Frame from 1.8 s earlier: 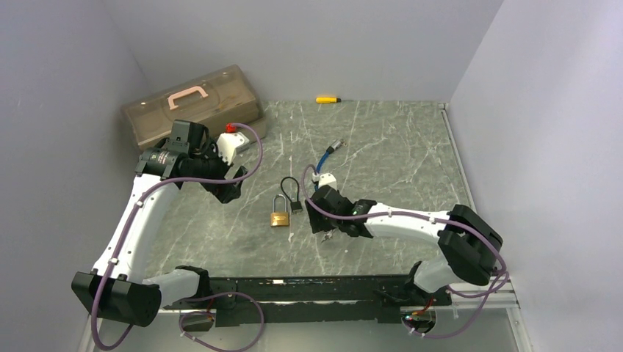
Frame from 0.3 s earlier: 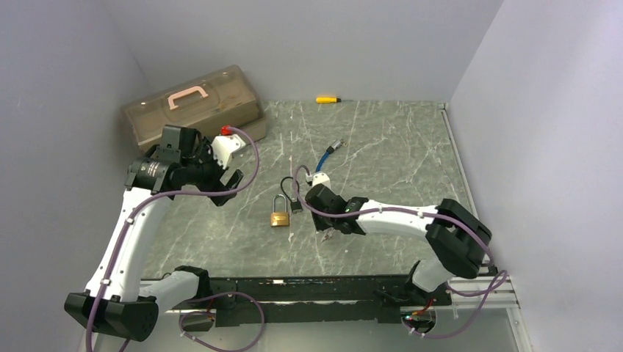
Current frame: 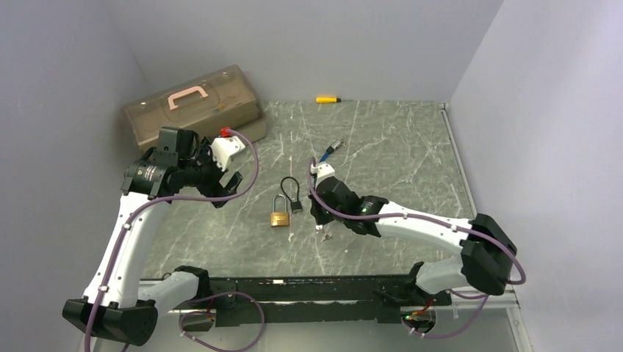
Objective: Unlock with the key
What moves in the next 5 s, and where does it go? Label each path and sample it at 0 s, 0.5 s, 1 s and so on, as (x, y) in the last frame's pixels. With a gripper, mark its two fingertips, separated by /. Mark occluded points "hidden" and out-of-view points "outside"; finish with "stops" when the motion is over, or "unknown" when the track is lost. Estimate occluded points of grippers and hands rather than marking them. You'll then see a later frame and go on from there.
small silver key: (320, 228) hidden hidden hidden hidden hidden hidden (290, 232) (290, 230) (289, 227) (288, 224)
robot's left gripper: (218, 171)/(236, 195) (227, 175)/(242, 201) (227, 175)/(242, 201) (227, 180)/(243, 207) (229, 186)/(237, 220) (258, 195)/(256, 230) (268, 208)/(265, 221) (274, 203)/(272, 232) (279, 210)/(278, 225) (280, 212)/(280, 218) (279, 206)/(279, 222)
robot's right gripper: (312, 211)/(312, 211) (307, 216)/(319, 210) (316, 230)/(328, 224) (319, 223)/(320, 223) (313, 219)/(314, 218) (292, 222)/(292, 222) (283, 225)/(284, 224) (286, 221)/(286, 221) (289, 217)/(289, 216) stops

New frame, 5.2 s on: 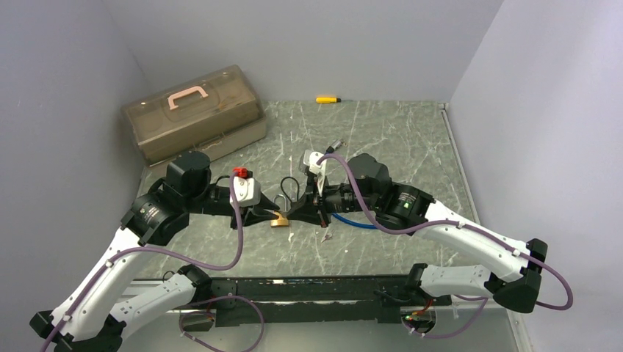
small silver key: (287, 223) (285, 215) (285, 218) (286, 218) (285, 218) (285, 214) (286, 210) (302, 210) (319, 202) (331, 196) (332, 194)
robot's left gripper: (279, 209)/(279, 216) (278, 211)/(278, 211) (277, 212)/(277, 212) (277, 213)/(277, 213) (277, 212)/(277, 212) (277, 211)/(277, 211) (278, 198)/(277, 218) (268, 186)/(263, 219) (278, 206)/(257, 224) (290, 204)/(268, 219) (296, 216)/(276, 226)
robot's right gripper: (288, 214)/(288, 214) (287, 215)/(288, 211) (294, 218)/(300, 196) (284, 221)/(287, 198) (281, 213)/(282, 202) (281, 212)/(281, 210) (285, 210)/(285, 209) (316, 209)/(316, 209) (330, 201)/(330, 201) (333, 196)/(334, 196) (335, 194)/(336, 194)

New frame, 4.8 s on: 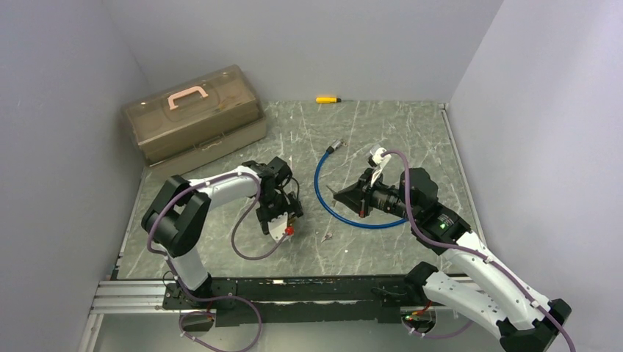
brass padlock: hidden hidden (280, 213) (280, 213) (280, 213) hidden hidden (284, 207) (283, 216) (277, 232) (271, 242)
robot's left gripper: (297, 212)/(276, 223) (294, 218)/(276, 228) (298, 206)/(284, 223) (292, 207)/(279, 224) (290, 210)/(277, 226) (288, 215)/(278, 227) (290, 197)/(281, 214) (290, 196)/(284, 214) (289, 204)/(283, 224) (281, 219)/(276, 237) (274, 238)/(268, 252)
robot's right gripper: (335, 194)/(335, 194) (335, 195)/(336, 194) (335, 194)/(335, 194) (335, 194)/(335, 194) (335, 194)/(335, 194) (336, 194)/(337, 194) (340, 191)/(340, 191) (337, 199)/(337, 199) (336, 198)/(336, 198) (339, 206)/(339, 205) (323, 225)/(323, 225)

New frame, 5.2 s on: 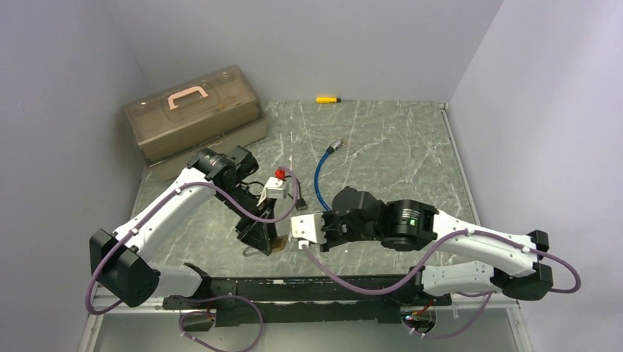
robot's right gripper: (313, 227)/(313, 226) (310, 234)/(310, 233) (307, 231)/(307, 231) (302, 237)/(302, 236) stops

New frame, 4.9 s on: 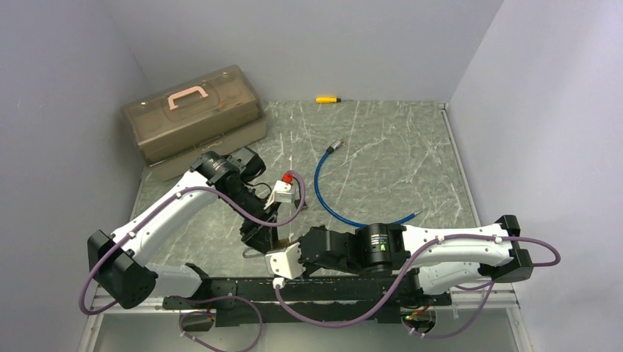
brass padlock: (269, 247) (268, 245) (269, 240) (271, 234) (276, 226) (277, 222) (277, 223) (276, 222) (276, 225) (275, 223) (279, 219)
small silver key: (291, 238) (291, 237) (291, 238) (292, 236) (294, 231) hidden hidden hidden hidden hidden (296, 223)
robot's left gripper: (277, 243)/(274, 255) (276, 241)/(274, 252) (274, 236)/(273, 248) (275, 230)/(274, 243) (278, 219)/(279, 231) (278, 214)/(278, 226) (277, 215)/(278, 227) (277, 215)/(278, 226) (276, 217)/(276, 229) (276, 216)/(276, 228) (280, 209)/(278, 221)
robot's right gripper: (300, 240)/(300, 239) (300, 239)/(299, 238) (298, 239)/(298, 238) (299, 235)/(299, 235) (302, 228)/(302, 228) (302, 225)/(303, 225) (301, 227)/(301, 227) (299, 227)/(299, 227) (299, 230)/(300, 229) (298, 230)/(298, 229) (299, 223)/(299, 222)

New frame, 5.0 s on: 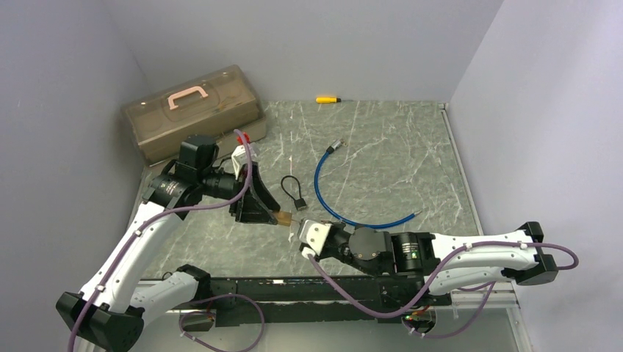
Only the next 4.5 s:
brass padlock: (278, 217) (285, 255) (279, 255) stops
small silver key: (296, 222) (291, 239) (296, 238) hidden (303, 226) (301, 224) (299, 222) (295, 221) (291, 228) hidden
robot's left gripper: (280, 209)/(278, 221) (278, 216)/(278, 216) (273, 219)/(273, 225) (279, 224)/(272, 244) (302, 210)/(298, 228) (299, 217)/(296, 229) (298, 220)/(297, 225) (288, 218)/(288, 218) (284, 220)/(284, 220) (283, 220)/(283, 220)
robot's right gripper: (299, 223)/(299, 222) (284, 244)/(284, 244) (296, 238)/(297, 237) (314, 235)/(314, 235) (313, 226)/(313, 225) (303, 221)/(303, 220) (300, 220)/(300, 220) (301, 226)/(313, 207) (299, 217)/(307, 199) (293, 229)/(298, 206)

